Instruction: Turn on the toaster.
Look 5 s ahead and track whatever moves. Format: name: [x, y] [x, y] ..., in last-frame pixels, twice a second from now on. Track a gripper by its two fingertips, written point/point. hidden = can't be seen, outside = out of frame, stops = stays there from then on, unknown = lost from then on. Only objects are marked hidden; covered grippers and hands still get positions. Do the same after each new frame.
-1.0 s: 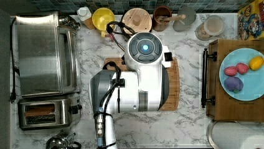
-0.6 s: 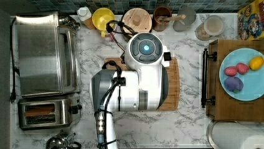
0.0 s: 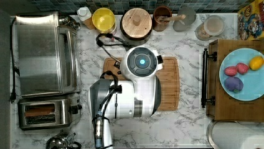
gripper: [130, 73]/[127, 71] [114, 87]/[110, 85] [101, 100]/[97, 99] [83, 107]/[79, 108] [77, 108]/[74, 108] [80, 108]/[76, 108] [80, 109]/[76, 110] [79, 110]/[76, 110] [81, 108]/[77, 109] [82, 105]/[79, 106] [82, 106]/[79, 106]

